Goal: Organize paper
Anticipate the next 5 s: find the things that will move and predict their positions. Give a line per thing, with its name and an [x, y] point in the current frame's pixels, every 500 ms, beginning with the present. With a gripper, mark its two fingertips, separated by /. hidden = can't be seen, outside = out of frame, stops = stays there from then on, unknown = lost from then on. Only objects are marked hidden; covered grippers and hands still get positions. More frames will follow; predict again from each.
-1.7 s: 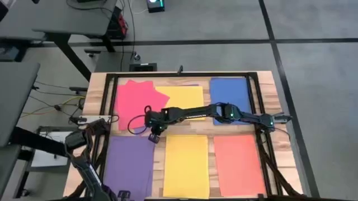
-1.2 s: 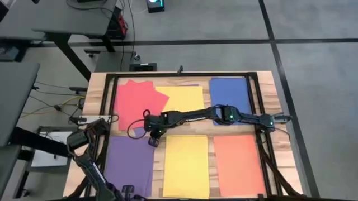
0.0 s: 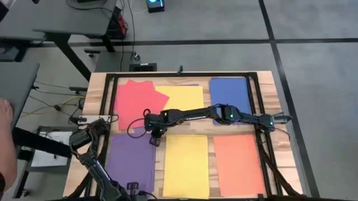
left gripper: [129, 189]/[132, 190] [129, 189]/[132, 190] [129, 189]/[132, 190] [129, 189]/[132, 190] [129, 189]/[132, 190] [127, 187]/[130, 189] [129, 157]/[131, 155] [136, 128]/[137, 126] [149, 112]/[150, 110] [161, 111]/[162, 108] [167, 111]/[168, 109]
right gripper: [153, 138]/[156, 139] [153, 135]/[156, 136] [153, 137]/[156, 137] [153, 140]/[156, 141] [153, 140]/[156, 141] [156, 132]/[158, 133] [156, 100]/[159, 100] [175, 90]/[177, 91] [186, 94]/[188, 96] [200, 106]/[202, 108] [203, 111]/[206, 115]

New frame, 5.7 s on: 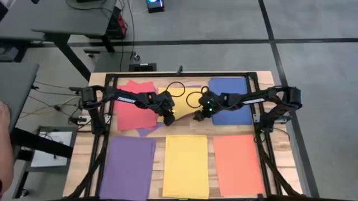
yellow paper sheet: [180, 103] [180, 103] [181, 104] [182, 104] [182, 104] [183, 104] [188, 105] [190, 110] [190, 111] [190, 112] [191, 114]
purple paper sheet: [179, 103] [180, 103] [180, 103] [180, 103] [180, 103] [181, 103] [186, 105] [188, 109] [188, 110] stops
left gripper: [168, 113]/[169, 111] [168, 113]/[169, 111] [168, 113]/[169, 111] [168, 113]/[169, 111] [168, 110]/[169, 108] [167, 105]/[167, 101] [168, 101]/[166, 96] [172, 94]/[170, 88] [175, 87]/[173, 79] [181, 90]/[180, 82] [180, 94]/[181, 86]
right gripper: [199, 112]/[202, 117] [198, 108]/[202, 116] [200, 108]/[202, 116] [199, 111]/[200, 117] [199, 112]/[200, 114] [201, 108]/[201, 110] [203, 108]/[203, 110] [204, 114]/[205, 115] [205, 115]/[206, 116] stops

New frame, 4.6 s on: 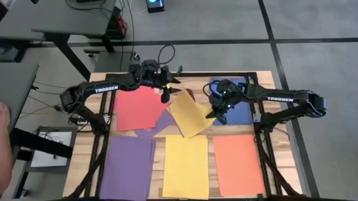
yellow paper sheet: [190, 113] [191, 114] [191, 114] [191, 113] [191, 112] [191, 112] [191, 112] [191, 113] [191, 112] [191, 108] [190, 104]
purple paper sheet: [189, 111] [189, 112] [189, 112] [189, 112] [189, 111] [189, 111] [189, 111] [189, 111] [187, 111] [180, 111] [174, 111]
left gripper: [182, 90]/[181, 83] [180, 94]/[181, 87] [178, 99]/[178, 92] [179, 101]/[179, 93] [181, 101]/[181, 93] [184, 99]/[183, 91] [185, 100]/[184, 93] [187, 104]/[187, 96] [188, 104]/[188, 97] [187, 99]/[187, 93] [187, 93]/[185, 90]
right gripper: [205, 117]/[206, 118] [207, 117]/[208, 118] [207, 116]/[208, 117] [207, 115]/[208, 116] [207, 115]/[208, 116] [207, 115]/[208, 116] [207, 116]/[208, 117] [207, 116]/[208, 117] [208, 111]/[209, 112] [210, 100]/[211, 102] [212, 89]/[213, 91]

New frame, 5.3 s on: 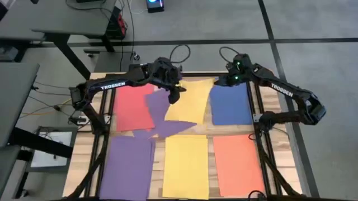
yellow paper sheet: [189, 101] [187, 103] [169, 99] [161, 99] [169, 116] [182, 133] [182, 133] [182, 134] [182, 134] [179, 135] [178, 135]
left gripper: [186, 90]/[185, 88] [183, 96]/[181, 94] [167, 90]/[166, 89] [157, 89]/[149, 83] [156, 88]/[156, 87] [156, 88]/[155, 85] [158, 106]/[158, 103] [161, 122]/[162, 119] [169, 130]/[170, 127] stops
right gripper: [214, 83]/[214, 84] [214, 87]/[215, 89] [210, 87]/[211, 92] [201, 90]/[200, 95] [201, 89]/[200, 93] [209, 86]/[209, 92] [206, 101]/[207, 105] [203, 113]/[205, 117] [198, 117]/[201, 121] [195, 116]/[198, 121] [194, 118]/[198, 123]

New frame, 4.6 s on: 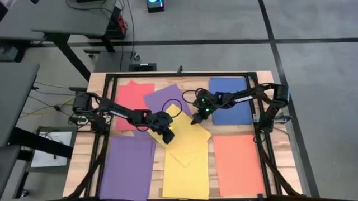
yellow paper sheet: [178, 135] [177, 135] [176, 135] [180, 140] [184, 147] [184, 155] [179, 160] [181, 162] [184, 165] stops
left gripper: [169, 131]/[171, 128] [169, 128]/[171, 126] [169, 126]/[171, 123] [162, 130]/[162, 127] [158, 137]/[157, 134] [158, 140]/[157, 137] stops
right gripper: [195, 116]/[198, 121] [194, 118]/[198, 123] [193, 120]/[197, 126] [194, 132]/[197, 136] [198, 146]/[200, 148] [199, 155]/[200, 157] [195, 163]/[196, 165] [198, 165]/[199, 167] [201, 168]/[202, 170] stops

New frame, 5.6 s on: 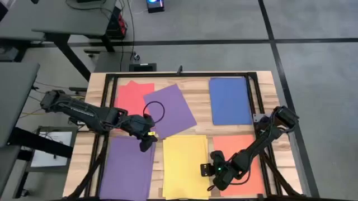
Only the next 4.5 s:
left gripper: [158, 140]/[157, 137] [160, 144]/[160, 141] [163, 147]/[164, 145] [165, 150]/[166, 147] [166, 149]/[167, 146] [163, 146]/[164, 143] [160, 136]/[161, 134] [161, 134]/[162, 131] [163, 137]/[164, 135] [162, 138]/[163, 135]
right gripper: [204, 166]/[205, 173] [206, 161]/[208, 165] [209, 155]/[211, 158] [209, 151]/[212, 152] [207, 148]/[209, 149] [208, 146]/[210, 147] [205, 135]/[207, 136] [202, 130]/[205, 132] stops

